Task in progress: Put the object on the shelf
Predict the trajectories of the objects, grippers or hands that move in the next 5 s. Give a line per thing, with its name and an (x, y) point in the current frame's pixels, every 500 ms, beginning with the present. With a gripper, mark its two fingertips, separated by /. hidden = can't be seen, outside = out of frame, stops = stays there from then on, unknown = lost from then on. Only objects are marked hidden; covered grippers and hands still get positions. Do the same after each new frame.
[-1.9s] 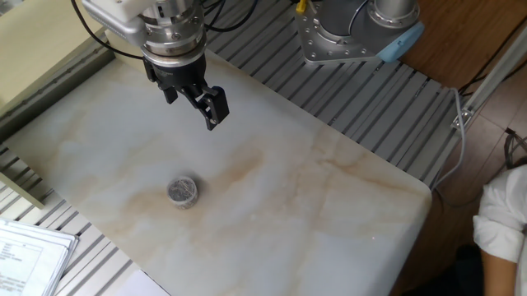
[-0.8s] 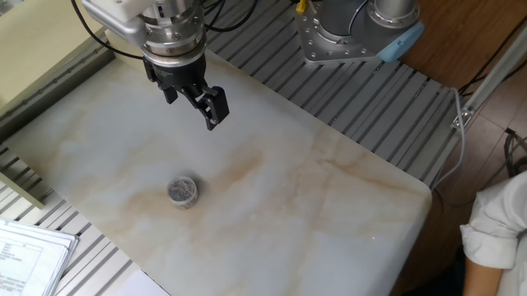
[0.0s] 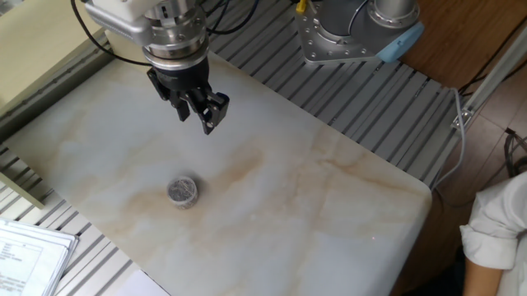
gripper: (210, 128)/(187, 116) (212, 131)/(189, 120) (214, 131)/(189, 120) (214, 125)/(190, 114) (205, 129)/(181, 116) (200, 144)/(173, 129) (183, 166)/(157, 152) (178, 184)/(153, 170) (180, 185)/(155, 171) (189, 187)/(157, 168) (191, 195)/(161, 175)

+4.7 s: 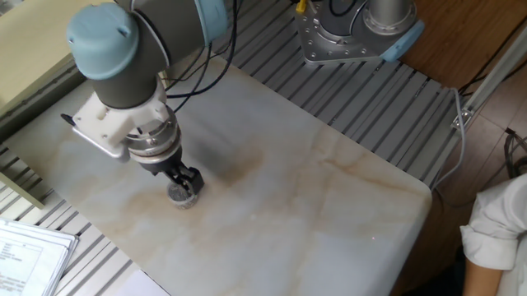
small clear round jar of metal pins: (183, 192) (184, 190) (185, 188) (186, 186) (186, 186) (186, 185) (183, 176) (179, 161) (171, 145) (162, 130) (153, 115)
gripper: (190, 191)/(160, 172) (197, 197)/(167, 178) (201, 203)/(170, 184) (194, 197)/(162, 179) (196, 192)/(164, 176) (199, 194)/(171, 180) (185, 190)/(185, 190) (185, 173)/(184, 173) (176, 158)/(175, 158) (165, 141)/(164, 141) (160, 116)/(159, 115)

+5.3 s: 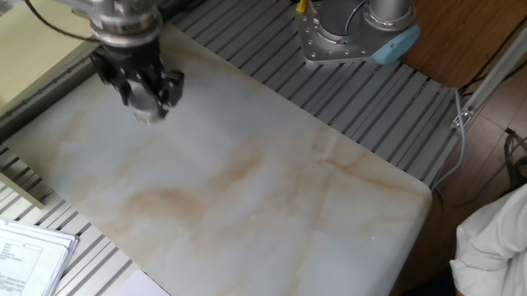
small clear round jar of metal pins: (147, 105) (132, 54) (121, 43) (100, 26) (93, 17) (84, 6) (83, 1) (81, 1) (75, 3) (72, 8) (74, 18)
gripper: (150, 109)/(149, 109) (137, 59)/(136, 58) (125, 44)/(125, 44) (104, 30)/(104, 29) (98, 23)/(97, 23) (85, 4)/(84, 4) (82, 2)/(82, 2) (85, 3)/(84, 3) (78, 7)/(77, 7) (88, 14)/(58, 10) (96, 14)/(45, 10)

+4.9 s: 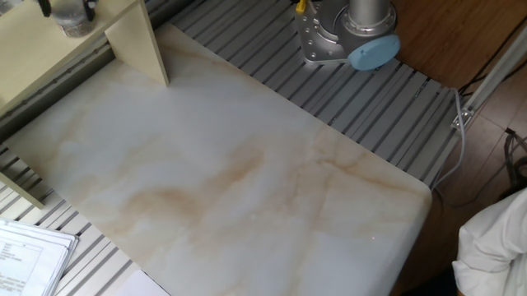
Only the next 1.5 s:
gripper: (96, 15)/(45, 10) (96, 7)/(44, 3) (108, 8)/(108, 8) outside

